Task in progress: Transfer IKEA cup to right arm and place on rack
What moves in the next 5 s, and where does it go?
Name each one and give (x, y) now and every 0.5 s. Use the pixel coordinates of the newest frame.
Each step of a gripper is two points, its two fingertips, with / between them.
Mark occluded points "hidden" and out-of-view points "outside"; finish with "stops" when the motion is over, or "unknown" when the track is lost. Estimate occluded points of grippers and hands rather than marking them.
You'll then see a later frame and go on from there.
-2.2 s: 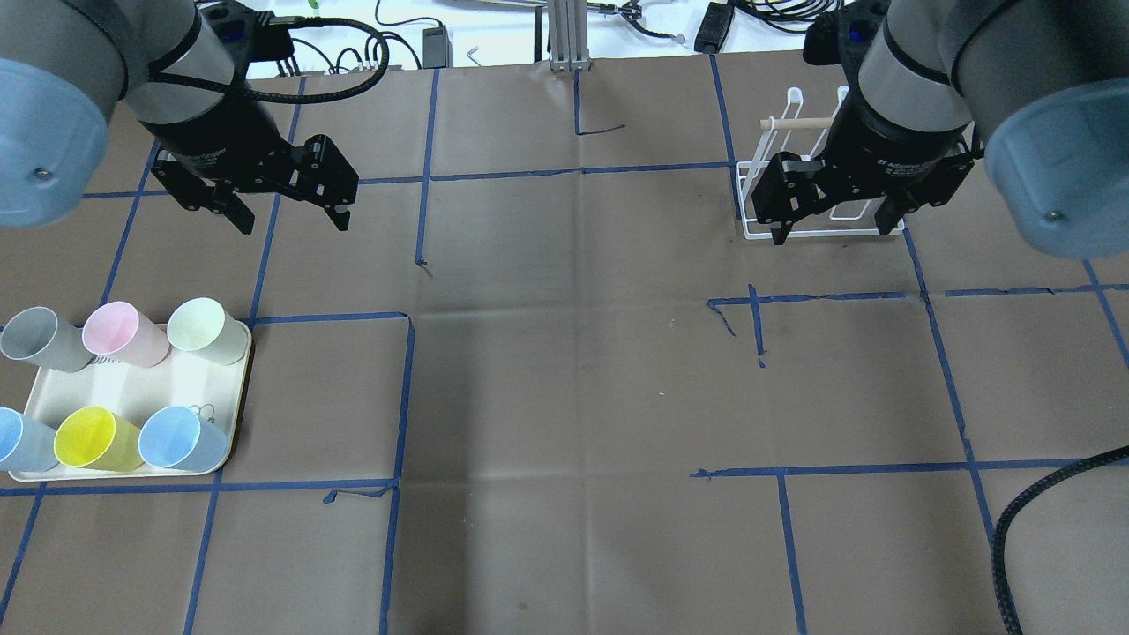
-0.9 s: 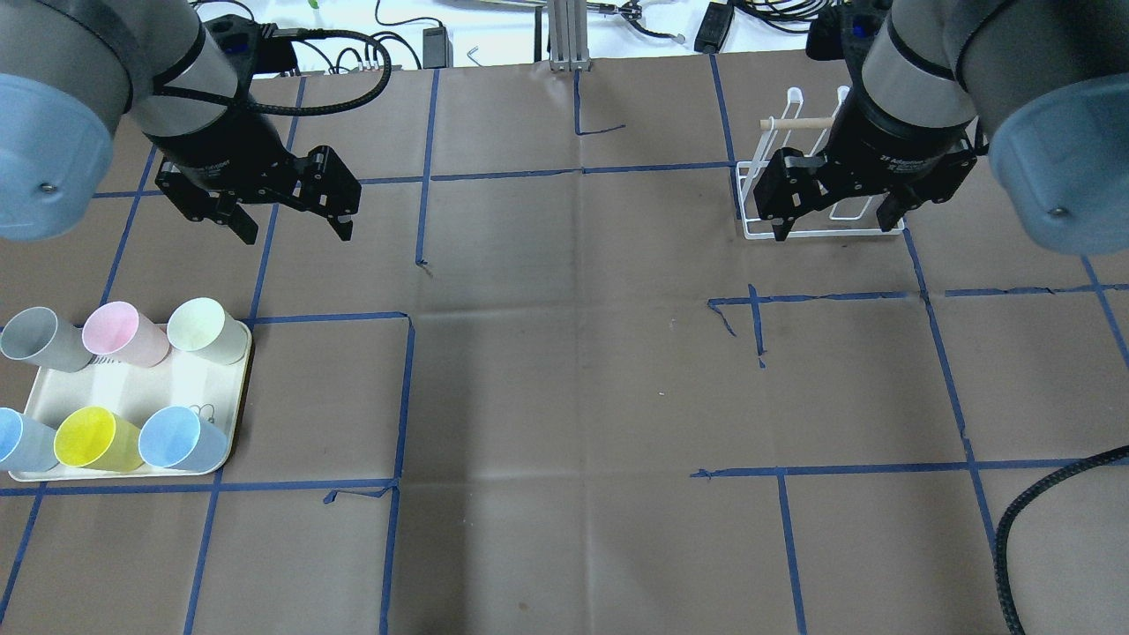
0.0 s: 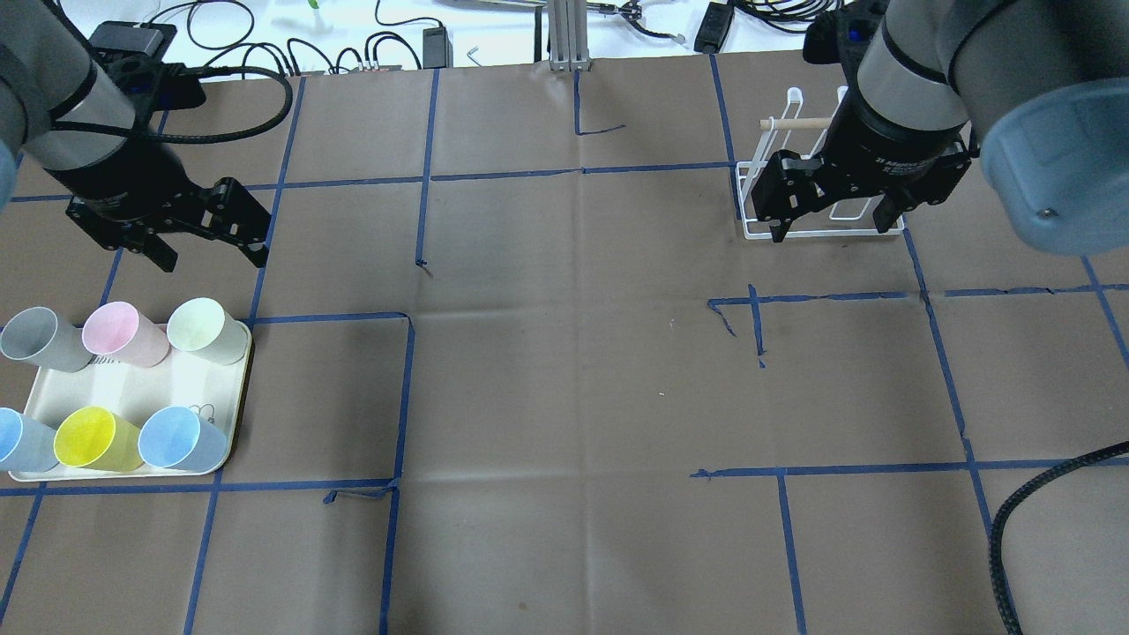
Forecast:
white plastic cup: (208, 332) (208, 332) (208, 332) (208, 332) (208, 332) (208, 332) (200, 329) (174, 308) (149, 238) (208, 138) (320, 75)
robot's left gripper: (181, 265)/(265, 260) (106, 285)/(183, 283) (131, 301)/(203, 300) (165, 307)/(229, 306) (186, 328)/(247, 326) (202, 337)/(244, 336) (218, 334)/(222, 334) (194, 306)/(196, 306) (157, 232)/(159, 232) (220, 134)/(222, 134) (317, 38)/(318, 38)
robot's right gripper: (778, 235)/(872, 227) (768, 237)/(861, 231) (730, 187)/(812, 201) (727, 127)/(796, 167) (728, 128)/(790, 175) (731, 124)/(784, 182) (685, 135)/(725, 204) (637, 117)/(655, 201) (628, 97)/(639, 183) (616, 115)/(628, 198) (619, 119)/(629, 201)

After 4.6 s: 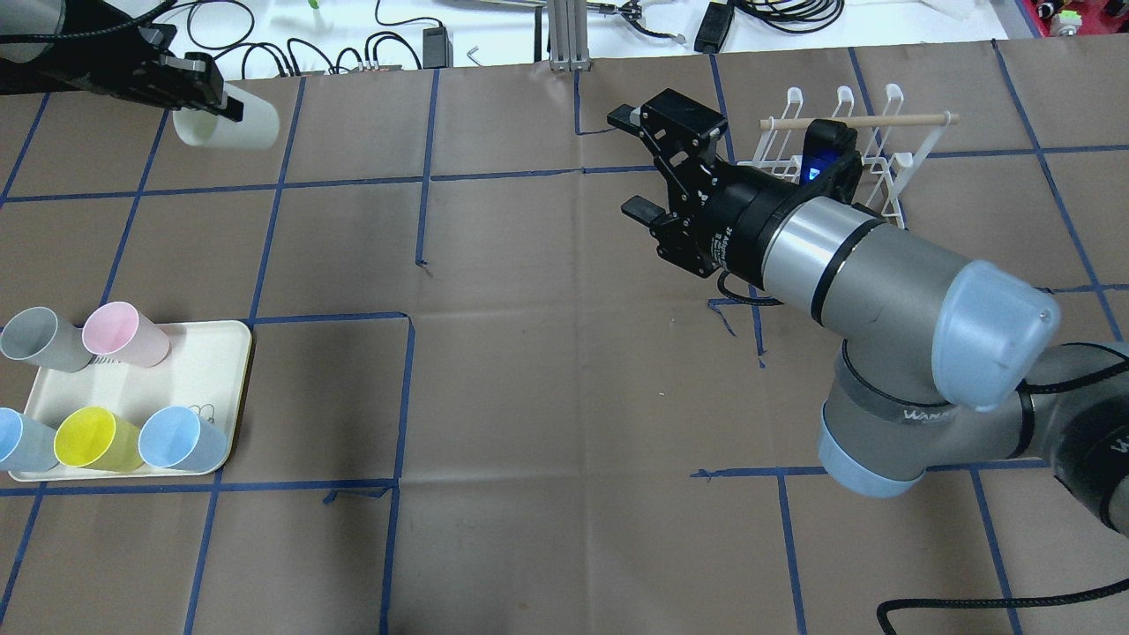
white plastic cup: (226, 118) (341, 65) (447, 81) (512, 124) (544, 138) stops
robot's left gripper: (238, 112)/(240, 112) (339, 36)/(341, 36) (451, 102)/(453, 103) (517, 155)/(518, 156) (549, 169)/(550, 170) (552, 170)/(553, 171) (552, 170)/(553, 171) (552, 170)/(553, 171) (552, 169)/(553, 170) (551, 169)/(552, 170) (540, 154)/(552, 167)
robot's right gripper: (616, 116)/(628, 199) (619, 118)/(630, 200) (620, 120)/(631, 201) (616, 138)/(628, 215) (617, 112)/(629, 189) (598, 101)/(612, 178) (577, 99)/(593, 175) (561, 104)/(578, 178) (554, 106)/(570, 177) (552, 113)/(565, 168) (552, 113)/(564, 168)

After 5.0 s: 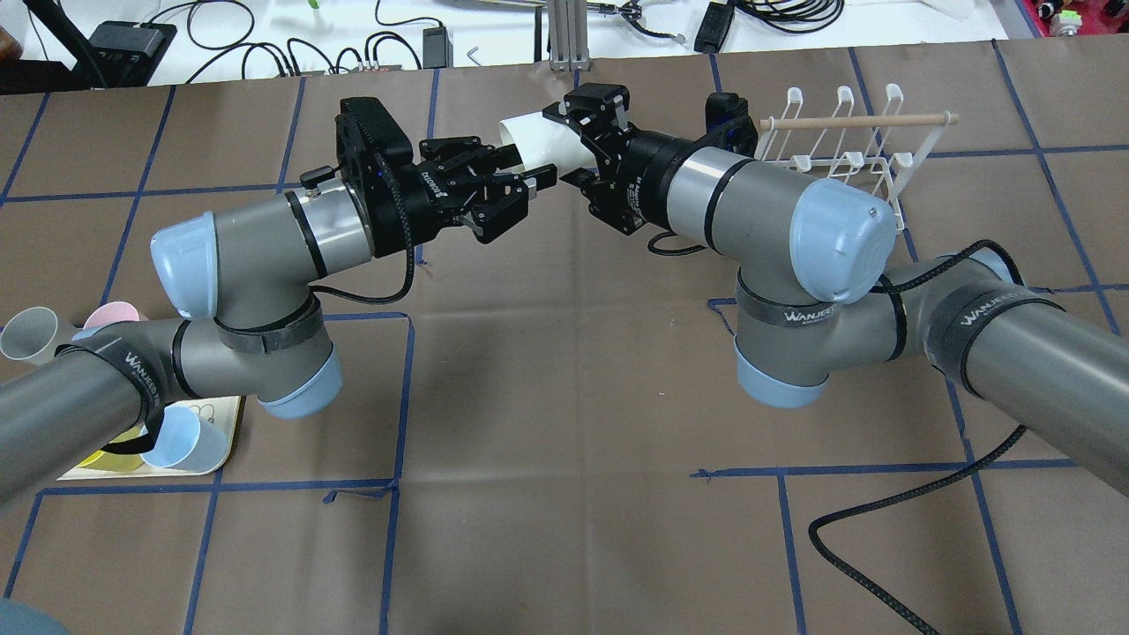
white plastic cup: (550, 141) (554, 138) (582, 106) (641, 61) (714, 45) (783, 37) (809, 40) (803, 58) (791, 106) (784, 122) (786, 120)
robot's left gripper: (538, 153)/(553, 168) (501, 134)/(542, 173) (420, 121)/(462, 156) (357, 100)/(406, 108) (333, 104)/(390, 95) (301, 154)/(375, 139) (259, 199)/(344, 182) (192, 252)/(282, 244) (110, 349)/(195, 343) (106, 387)/(184, 386) (143, 397)/(212, 396)
robot's right gripper: (552, 113)/(564, 168) (554, 112)/(566, 167) (585, 66)/(597, 123) (642, 23)/(666, 71) (704, 11)/(749, 29) (771, 8)/(820, 7) (793, 19)/(841, 17) (786, 48)/(831, 46) (779, 70)/(826, 69) (774, 74)/(835, 73) (775, 63)/(837, 61)

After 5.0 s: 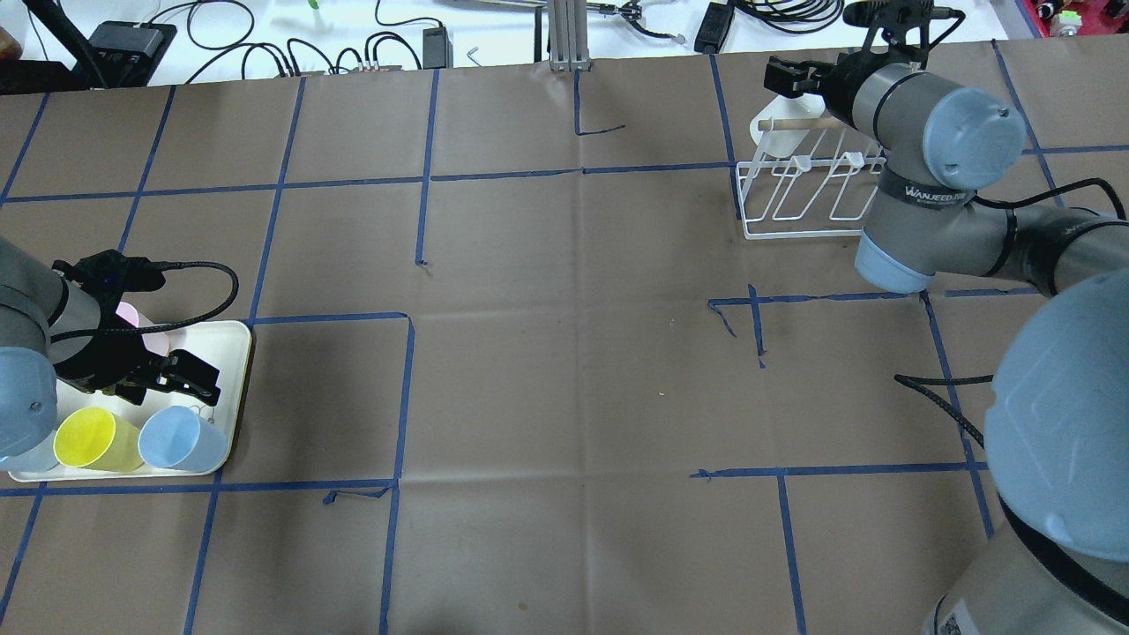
light blue plastic cup: (183, 439) (183, 439) (183, 439) (174, 440) (158, 432) (127, 370) (135, 273) (205, 128) (305, 49) (407, 41) (472, 79)
robot's left gripper: (146, 398)/(214, 398) (179, 423)/(243, 423) (182, 432)/(246, 433) (182, 440)/(223, 441) (180, 437)/(181, 437) (147, 384)/(150, 384) (149, 277)/(151, 277) (207, 130)/(209, 129) (302, 47)/(303, 48) (410, 53)/(411, 54) (461, 117)/(462, 118)
robot's right gripper: (775, 61)/(838, 58) (756, 13)/(823, 18) (709, 28)/(772, 52) (641, 61)/(689, 110) (619, 61)/(643, 134) (614, 49)/(615, 131) (608, 45)/(606, 128) (612, 39)/(610, 122) stops

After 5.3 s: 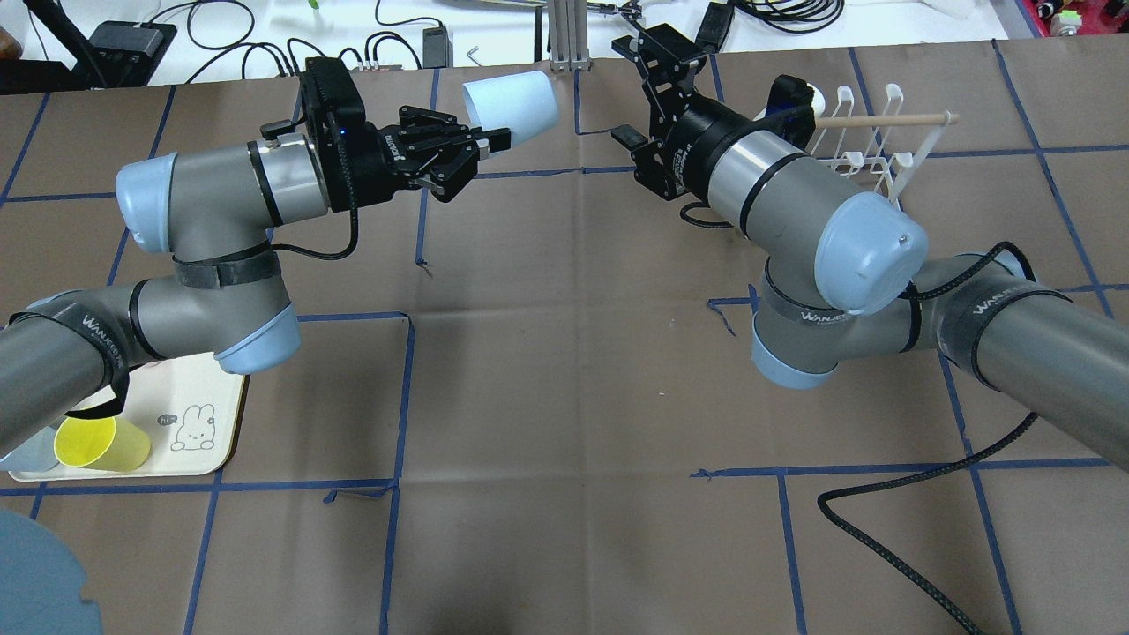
robot's left gripper: (508, 134)/(509, 136) (521, 138)/(522, 140) (521, 139)/(522, 140) (521, 139)/(522, 140) (521, 139)/(522, 140) (521, 139)/(522, 140) (520, 138)/(521, 139) (520, 137)/(521, 139) (520, 137)/(521, 138) (510, 125)/(525, 144) (460, 106)/(495, 146)
robot's right gripper: (621, 46)/(619, 127) (622, 59)/(625, 136) (605, 70)/(611, 147) (578, 64)/(587, 141) (556, 58)/(567, 135) (542, 62)/(555, 138) (537, 61)/(550, 134) (535, 67)/(547, 134) (534, 74)/(543, 126) stops

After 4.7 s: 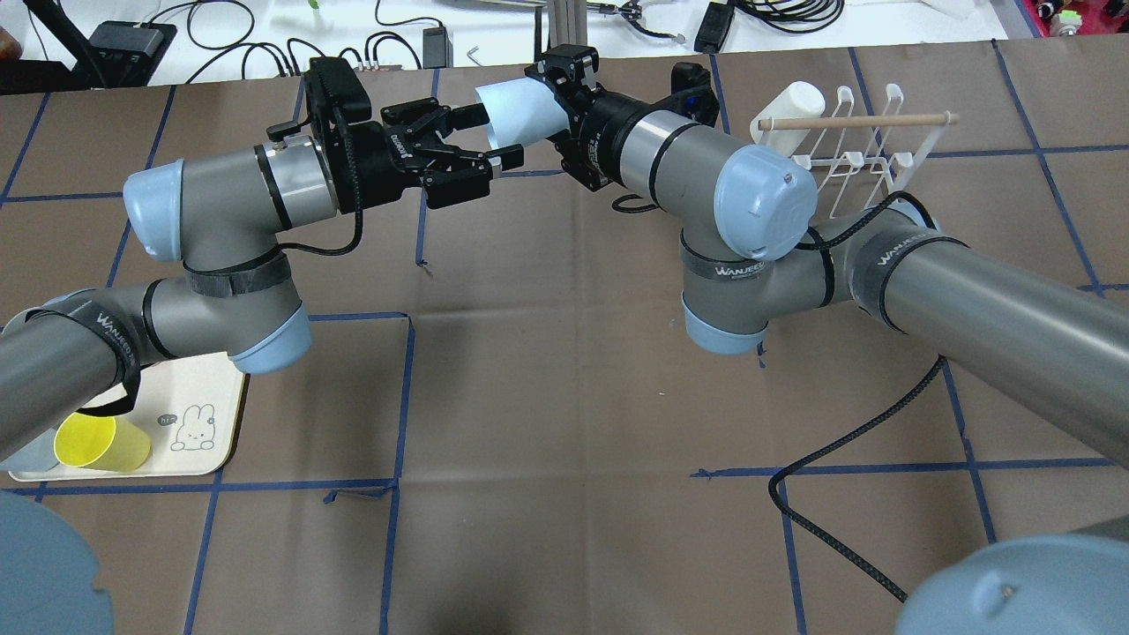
light blue plastic cup: (524, 113) (537, 101) (611, 58) (730, 44) (848, 34) (897, 36) (913, 48) (902, 73) (883, 105) (879, 115) (880, 115)
robot's left gripper: (494, 115)/(522, 149) (413, 95)/(449, 131) (342, 68)/(387, 78) (339, 95)/(394, 86) (308, 161)/(378, 151) (254, 185)/(336, 179) (238, 213)/(324, 207) (243, 203)/(330, 197) (262, 203)/(348, 197) stops
robot's right gripper: (534, 72)/(544, 124) (544, 64)/(553, 116) (620, 10)/(637, 57) outside/(756, 14) outside outside (900, 12)/(946, 9) (884, 50)/(928, 49) (876, 59)/(937, 58) (878, 49)/(941, 48) (883, 27)/(949, 28)

